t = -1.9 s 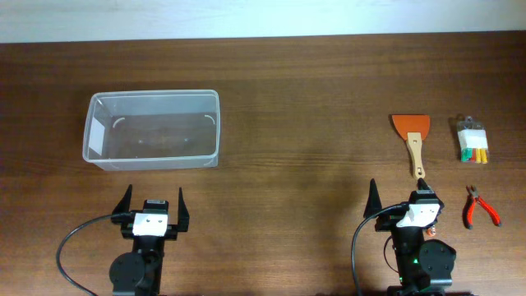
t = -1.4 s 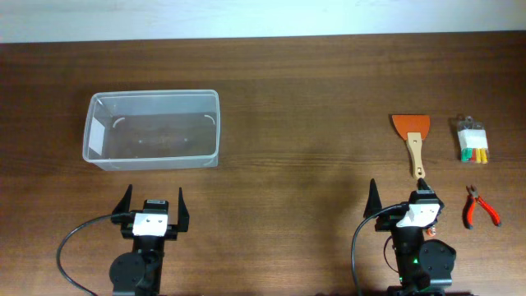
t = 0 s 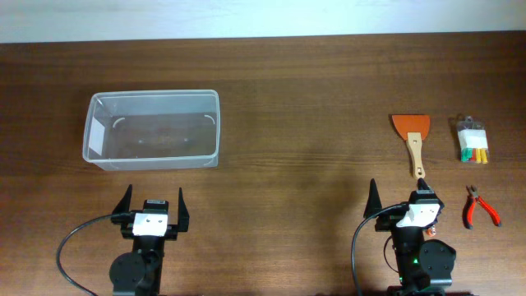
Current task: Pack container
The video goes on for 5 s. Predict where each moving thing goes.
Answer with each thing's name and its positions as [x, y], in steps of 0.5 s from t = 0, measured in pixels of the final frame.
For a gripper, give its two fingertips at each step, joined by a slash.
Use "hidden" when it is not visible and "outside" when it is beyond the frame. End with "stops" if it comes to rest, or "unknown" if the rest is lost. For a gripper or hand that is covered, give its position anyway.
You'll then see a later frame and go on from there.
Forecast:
robot's left gripper: [131, 186]/[177, 188] [131, 186]/[177, 188] [131, 186]/[177, 188] [131, 186]/[177, 188] [149, 182]/[194, 192] [125, 166]/[175, 174] [135, 103]/[175, 106] [91, 97]/[140, 92] [88, 100]/[138, 95] [4, 145]/[50, 119] [27, 130]/[74, 117]
robot's right gripper: [374, 181]/[417, 180] [372, 181]/[415, 179] [346, 193]/[385, 177] [344, 195]/[381, 178] [357, 187]/[397, 181] [359, 187]/[399, 181] [350, 190]/[387, 182] [351, 208]/[386, 207] [354, 193]/[391, 195] [369, 156]/[412, 162] [300, 162]/[340, 152]

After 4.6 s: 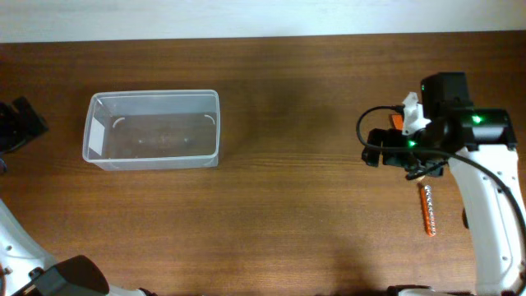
clear plastic container: [152, 130] [152, 130] [152, 130] [152, 130] [152, 130] [152, 130] [152, 130] [152, 130] [154, 129] [168, 127] [195, 127]
robot's left gripper: outside/[44, 122] [44, 123]/[90, 117] [46, 110]/[92, 112] [64, 115]/[104, 116] [79, 127]/[116, 127] [81, 124]/[117, 124] [80, 133]/[112, 131] [90, 131]/[106, 131] [93, 119]/[96, 119] [95, 121]/[96, 121] [130, 114]/[131, 114]
robot's right gripper: [364, 156]/[405, 163] [285, 168]/[324, 155] [285, 171]/[324, 160] [288, 165]/[327, 153] [287, 164]/[326, 151] [288, 164]/[327, 151] [290, 164]/[328, 149] [290, 163]/[328, 149] [289, 163]/[328, 148] [289, 162]/[327, 148] [307, 146]/[348, 135]

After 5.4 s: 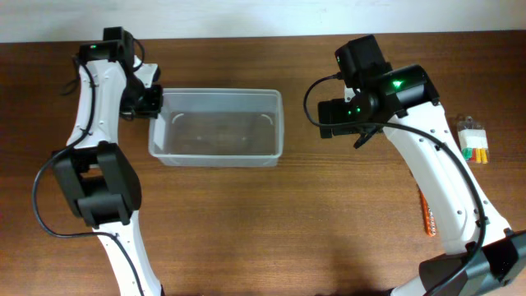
clear plastic container: [217, 127] [247, 132] [253, 139] [266, 139] [267, 143] [268, 145] [264, 147] [267, 146] [269, 147] [268, 146] [266, 144]
robot's left gripper: [155, 115]/[157, 115] [186, 119]/[187, 119] [191, 127]/[193, 126] [203, 127]/[205, 126] [203, 132]/[204, 131] [202, 132]/[203, 132] [197, 132]/[199, 132] [203, 132]/[204, 132] [204, 136]/[206, 136] [201, 134]/[203, 134] [200, 134]/[201, 134]
robot's right gripper: [327, 125]/[371, 120] [320, 123]/[364, 118] [318, 119]/[361, 114] [318, 118]/[361, 113] [317, 117]/[360, 112] [317, 116]/[360, 109] stops

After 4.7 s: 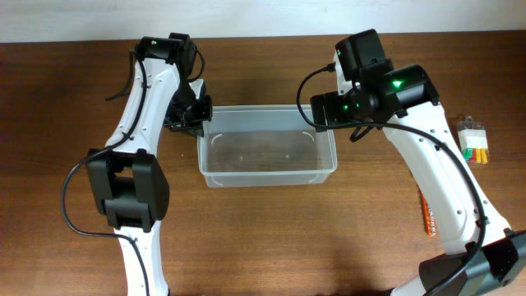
robot's left gripper: [201, 133]/[203, 133] [197, 136]/[199, 136] [195, 136]/[197, 136] [194, 136]/[203, 136] [193, 135]/[205, 134] [169, 106]/[186, 104] [112, 106]/[154, 96] [107, 110]/[149, 99] stops
robot's right gripper: [318, 116]/[360, 108] [318, 116]/[360, 108] [318, 116]/[360, 108] [318, 116]/[361, 107] [318, 118]/[360, 110] [315, 120]/[357, 113] [312, 139]/[343, 138] [309, 141]/[338, 143] [316, 142]/[331, 144] [325, 141]/[337, 142] [328, 141]/[334, 141]

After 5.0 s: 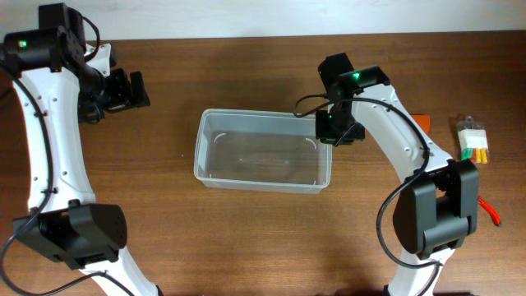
robot's left gripper: [106, 113]/[148, 101] [106, 113]/[148, 101] [106, 113]/[148, 101] [106, 113]/[148, 101] [104, 113]/[147, 102] [100, 114]/[144, 103] [87, 115]/[133, 106] [87, 115]/[133, 106] [85, 109]/[131, 100] [85, 110]/[132, 101] [86, 115]/[132, 106]
robot's right gripper: [328, 141]/[334, 141] [331, 141]/[332, 141] [331, 141]/[332, 141] [325, 142]/[338, 141] [317, 133]/[353, 129] [371, 112]/[414, 105] [414, 112]/[456, 108] [414, 116]/[454, 111] [405, 132]/[442, 129] [399, 137]/[434, 135] [408, 153]/[443, 156]

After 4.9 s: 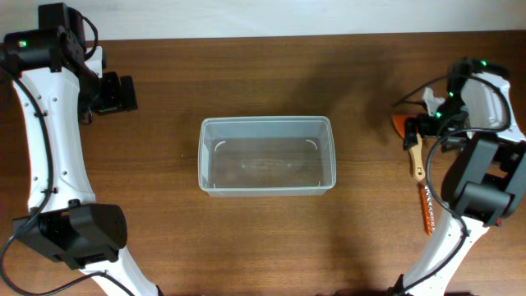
robot's right gripper: [404, 148]/[440, 150] [397, 150]/[432, 149] [395, 148]/[430, 145] [393, 155]/[429, 152] [393, 154]/[429, 152] [393, 164]/[429, 162] [390, 160]/[426, 157] [398, 159]/[435, 159] stops

